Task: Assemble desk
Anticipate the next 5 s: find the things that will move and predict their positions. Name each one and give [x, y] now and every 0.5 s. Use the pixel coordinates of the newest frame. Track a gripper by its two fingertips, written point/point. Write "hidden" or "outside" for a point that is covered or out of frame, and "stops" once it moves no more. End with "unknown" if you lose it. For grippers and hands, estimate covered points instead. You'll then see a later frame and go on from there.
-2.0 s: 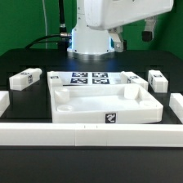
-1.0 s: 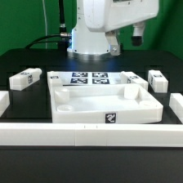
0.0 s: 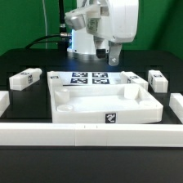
white square tabletop: [104, 103] [104, 103] [104, 103] [104, 103] [106, 105] [106, 105] [109, 107] [120, 110] [130, 113] stops
gripper: [111, 63]/[100, 58] [108, 68]/[97, 62] [108, 88]/[99, 78] [113, 98]/[105, 87] [109, 94]/[107, 92] [108, 93]/[107, 92] [115, 94]/[114, 93] [127, 99]/[126, 97] [135, 101]/[135, 99] [135, 102]/[133, 97] [144, 80]/[145, 71]

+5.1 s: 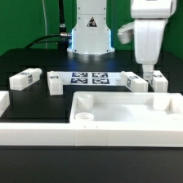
gripper: [150, 77]/[152, 68] [154, 77]/[157, 69] [153, 73]/[171, 67] [152, 73]/[176, 68] [151, 73]/[179, 70] [149, 72]/[177, 70] [150, 71]/[176, 69] [150, 71]/[176, 68] [151, 75]/[177, 73] [153, 82]/[178, 79] [153, 86]/[177, 83]

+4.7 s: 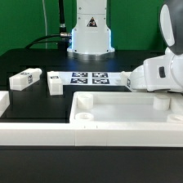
white table leg: [158, 81] [159, 77] [160, 73] [162, 69] [164, 66] [166, 63] [168, 56] [172, 51] [170, 47] [169, 52] [169, 59]
gripper: [153, 84]/[178, 81] [156, 85]/[173, 83] [159, 84]/[170, 83] [158, 62]/[170, 61] [161, 64]/[173, 62] [165, 50]/[178, 48] [165, 47]/[179, 44] [169, 32]/outside [166, 22]/[181, 20] [167, 25]/[181, 23] [160, 26]/[176, 26]

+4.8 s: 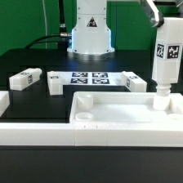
white table leg: [168, 56] [172, 64] [177, 73] [181, 81] [181, 82] [181, 84] [181, 88] stops
gripper: [161, 25]/[177, 24] [167, 35]/[181, 35] [170, 46]/outside [178, 49]/outside [177, 50]/outside [181, 53]/outside [180, 59]/outside [179, 59]/outside [179, 58]/outside [171, 55]/outside [174, 50]/outside

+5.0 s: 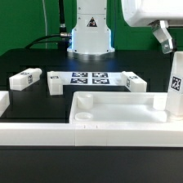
gripper: [174, 50]/outside [176, 53]/outside [176, 57]/outside [165, 59]/outside [177, 55]/outside outside [179, 71]/outside outside [181, 69]/outside [173, 68]/outside [170, 68]/outside

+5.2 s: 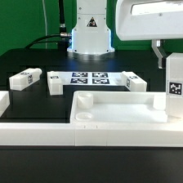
gripper: [169, 67]/outside [171, 66]/outside [181, 64]/outside [176, 65]/outside [170, 67]/outside [165, 70]/outside [163, 72]/outside [173, 72]/outside [173, 72]/outside [173, 71]/outside [176, 71]/outside

